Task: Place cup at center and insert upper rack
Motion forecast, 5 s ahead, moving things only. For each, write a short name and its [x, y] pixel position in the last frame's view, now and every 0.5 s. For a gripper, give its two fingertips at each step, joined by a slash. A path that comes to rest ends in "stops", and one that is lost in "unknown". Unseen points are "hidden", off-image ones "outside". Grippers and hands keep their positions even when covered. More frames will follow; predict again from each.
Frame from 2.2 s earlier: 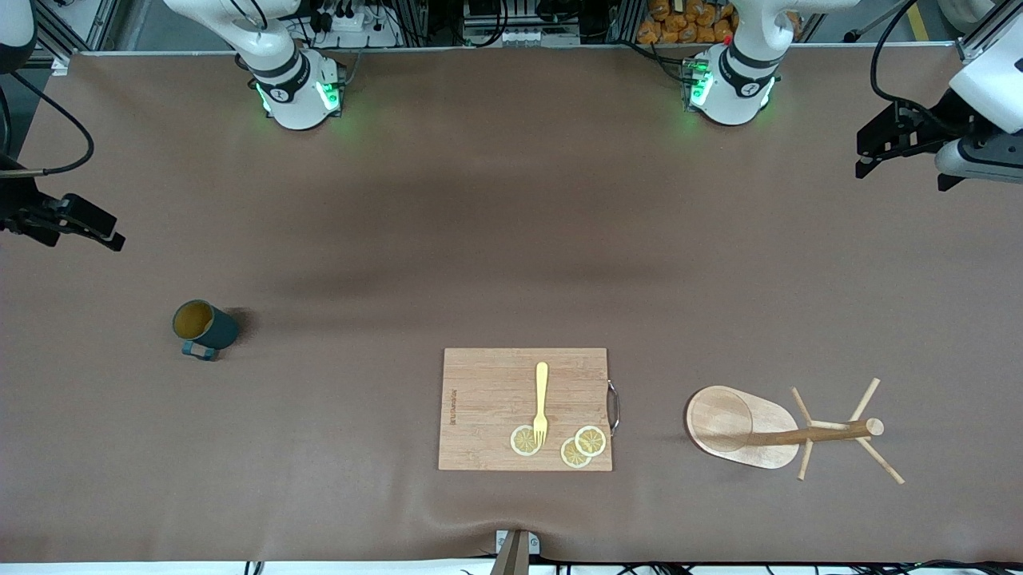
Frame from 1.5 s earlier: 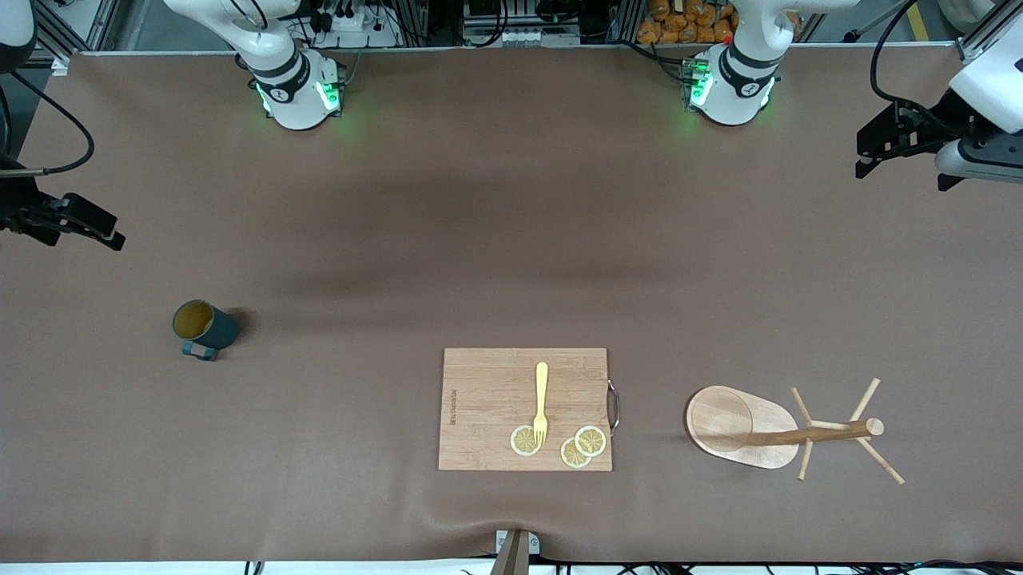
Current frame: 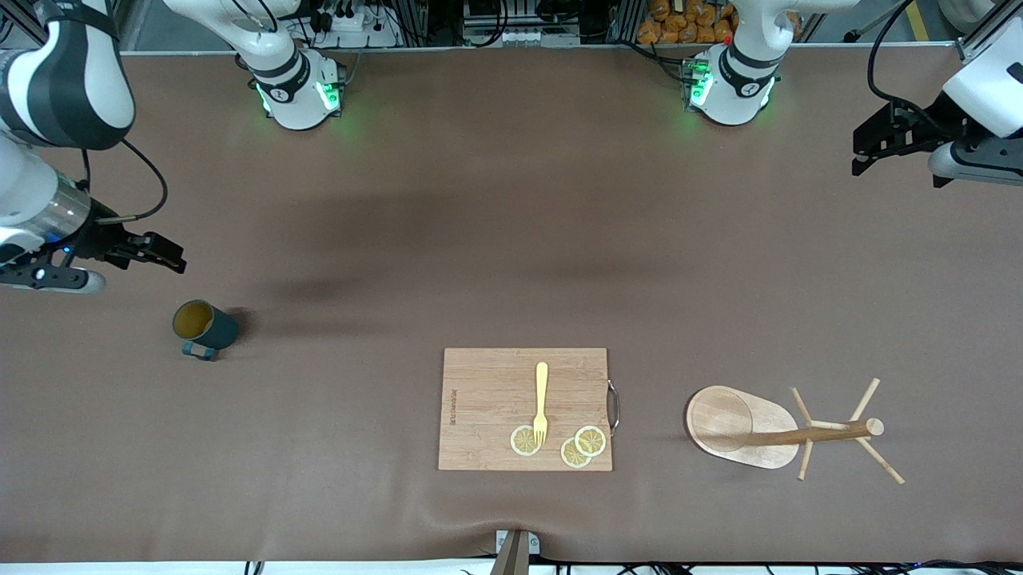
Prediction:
dark teal cup: [205, 329] [205, 329] [205, 329] [205, 329] [205, 329] [205, 329] [207, 327] [210, 324] [217, 322] [233, 318] [279, 304]
robot's left gripper: [856, 170]/[931, 181] [855, 173]/[929, 183] [842, 186]/[913, 197] [846, 190]/[916, 200] [845, 193]/[915, 204] [846, 194]/[916, 204] [827, 209]/[894, 221] [821, 215]/[886, 227] stops
robot's right gripper: [129, 264]/[181, 268] [147, 272]/[196, 276] [156, 289]/[204, 293] [164, 304]/[209, 308] [188, 316]/[227, 320] [198, 312]/[232, 315] [210, 314]/[231, 316] [218, 315]/[223, 315] [221, 313]/[223, 313] [234, 305]/[236, 304] [289, 293]/[292, 293]

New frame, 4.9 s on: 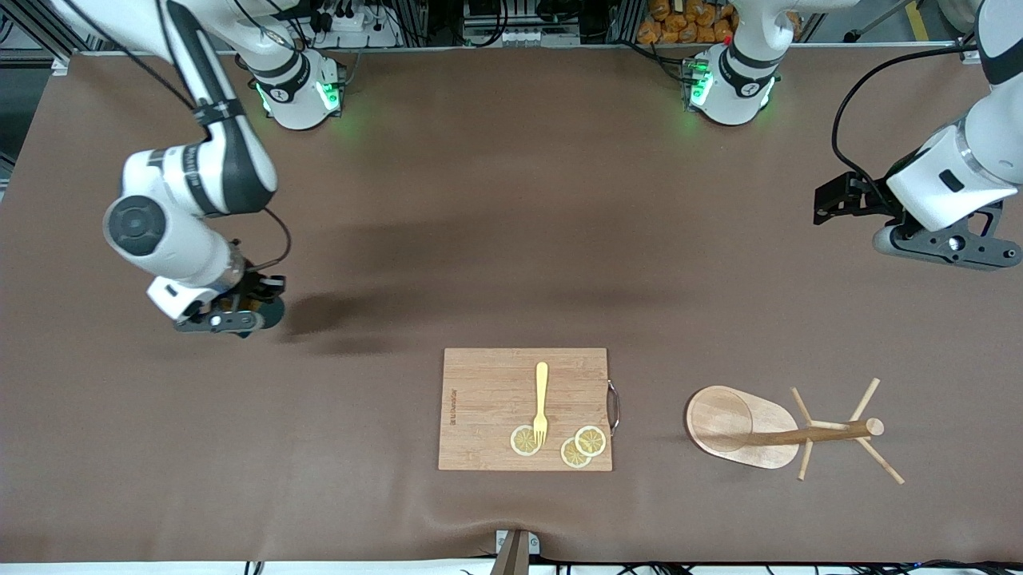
dark teal cup: [256, 311] [336, 283] [406, 251] [468, 230] [523, 226] [546, 221] stops
robot's left gripper: [818, 219]/[883, 230] [817, 219]/[882, 231] [815, 220]/[879, 231] [808, 222]/[872, 234] [807, 224]/[871, 236] [807, 230]/[872, 242] [793, 230]/[858, 243] [792, 232]/[856, 244] [760, 227]/[823, 236] [712, 230]/[773, 236] [685, 236]/[745, 240]
robot's right gripper: [267, 297]/[269, 297] [346, 275]/[347, 275] [420, 240]/[422, 241] [480, 225]/[482, 226] [538, 234]/[539, 235] [560, 216]/[561, 218] [561, 222]/[562, 223] [549, 213]/[567, 235] [523, 197]/[552, 231] [468, 205]/[501, 241] [361, 212]/[402, 247]

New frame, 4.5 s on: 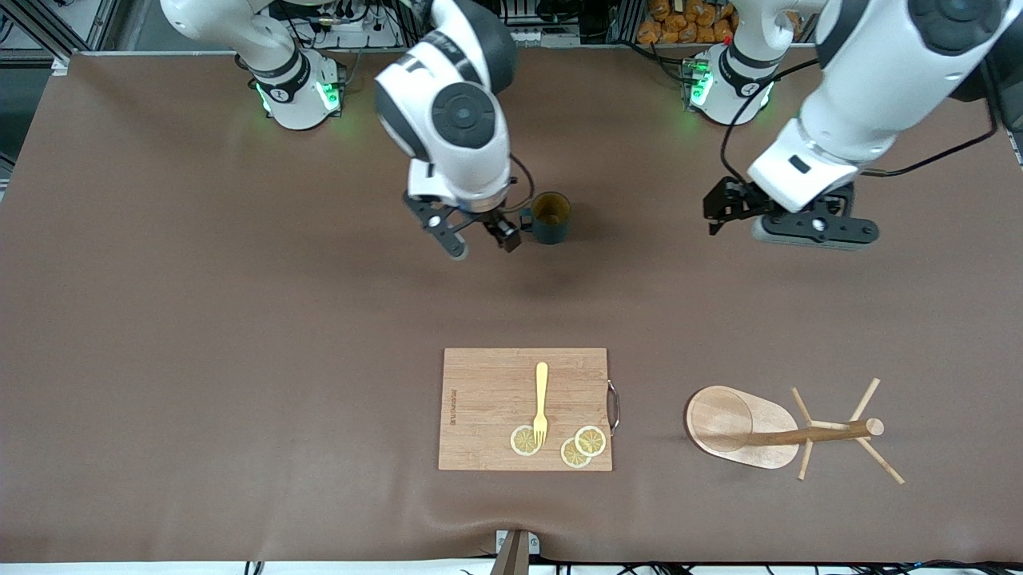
robot's left gripper: [714, 230]/[775, 236] [685, 236]/[745, 240] [634, 228]/[693, 227] [558, 201]/[614, 195] [495, 179]/[545, 168] [459, 174]/[504, 162] [460, 181]/[499, 168] [474, 200]/[511, 184] [482, 208]/[518, 193] [485, 221]/[521, 206] [492, 231]/[528, 217]
robot's right gripper: [469, 204]/[502, 241] [364, 212]/[404, 247] [218, 216]/[269, 240] [88, 190]/[147, 202] [69, 167]/[130, 179] [59, 175]/[121, 186] stops

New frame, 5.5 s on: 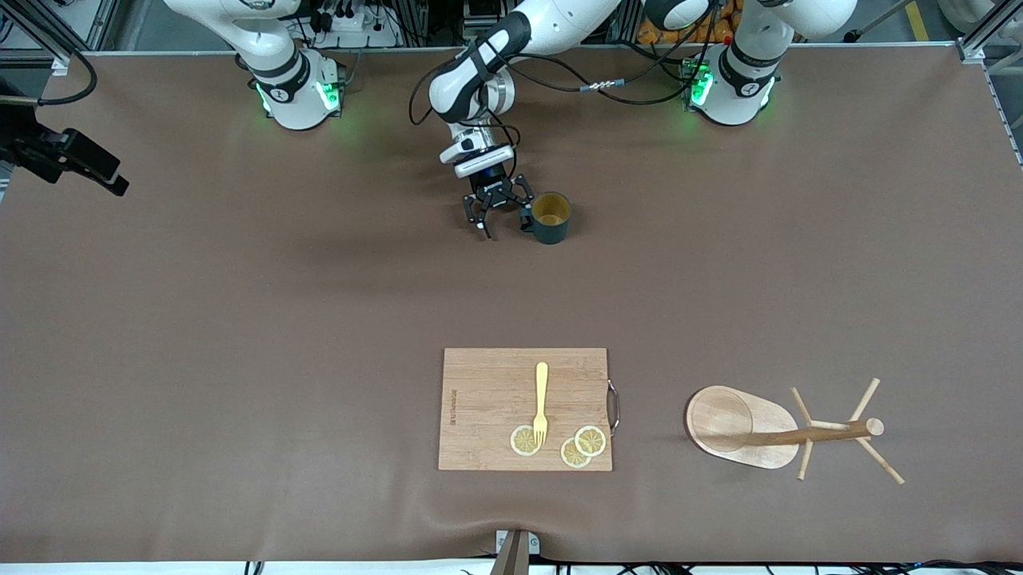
dark teal cup: [548, 219] [543, 219] [535, 219] [529, 227] [528, 239] [547, 249] [584, 270] [624, 296] [659, 317] [700, 338] [739, 362]
robot's left gripper: [492, 236]/[528, 222] [499, 238]/[524, 228] [512, 237]/[514, 236] [506, 246]/[508, 245] [501, 263]/[503, 262] [516, 276]/[519, 274] [544, 298]/[546, 296] [576, 316]/[578, 314] [621, 346]/[622, 343] [666, 368]/[667, 365] [731, 391]/[731, 388]

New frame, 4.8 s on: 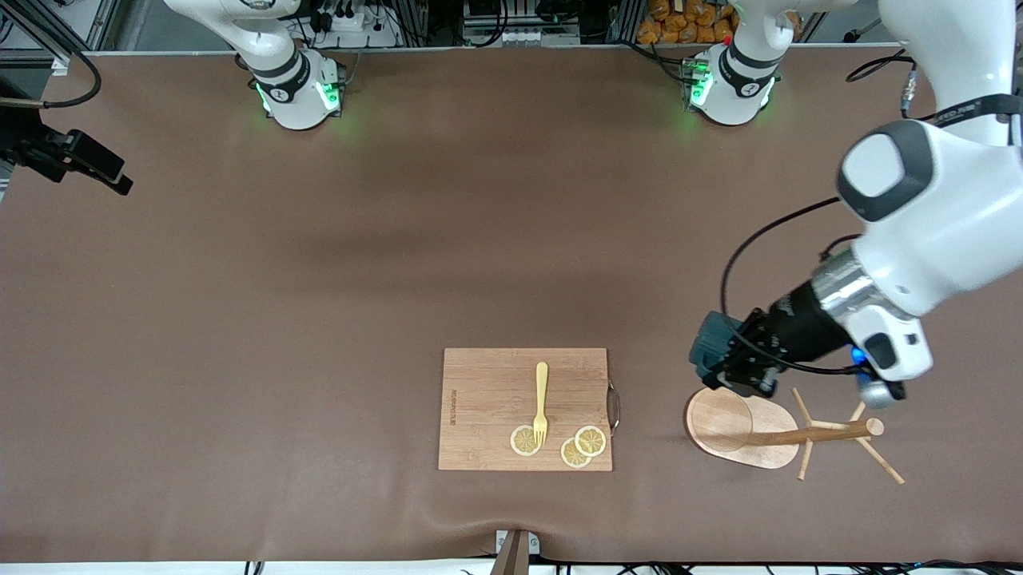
dark teal cup: [727, 351] [755, 375] [778, 398] [780, 404] [786, 407] [795, 412] [803, 417] stops
robot's left gripper: [706, 382]/[706, 379] [755, 399]/[755, 397] [778, 420]/[777, 418] [782, 423]/[780, 421] [792, 423]/[791, 422] [817, 435]/[814, 434] [821, 450]/[819, 448] [821, 449]/[818, 447] [825, 449]/[822, 446] [855, 461]/[823, 432] [887, 452]/[841, 412]

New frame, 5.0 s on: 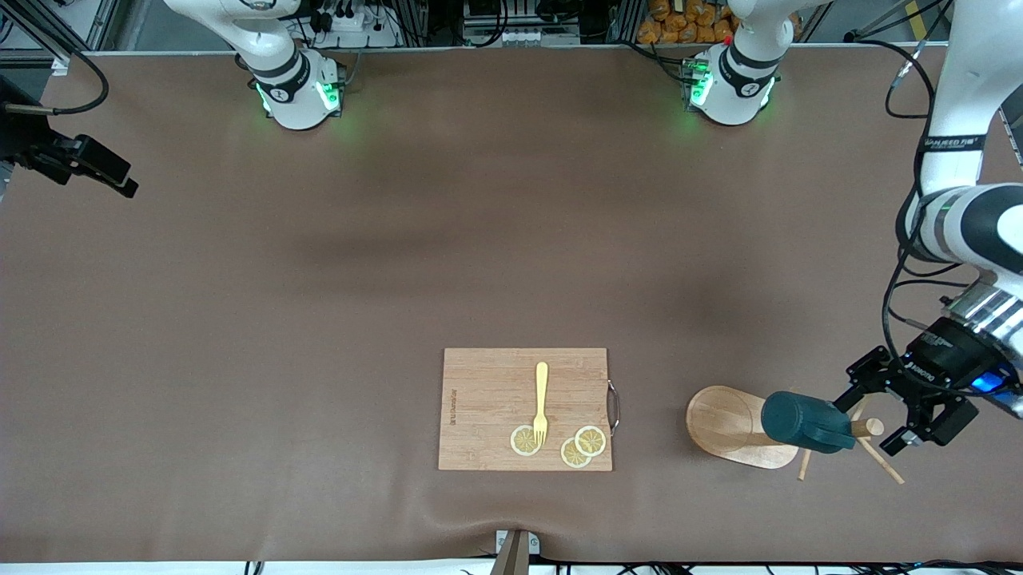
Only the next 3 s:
robot's left gripper: [887, 451]/[842, 411] [870, 397]/[852, 365] [839, 323]/[867, 303] [838, 257]/[894, 251] [844, 199]/[909, 203] [846, 172]/[916, 179] [852, 159]/[926, 164]

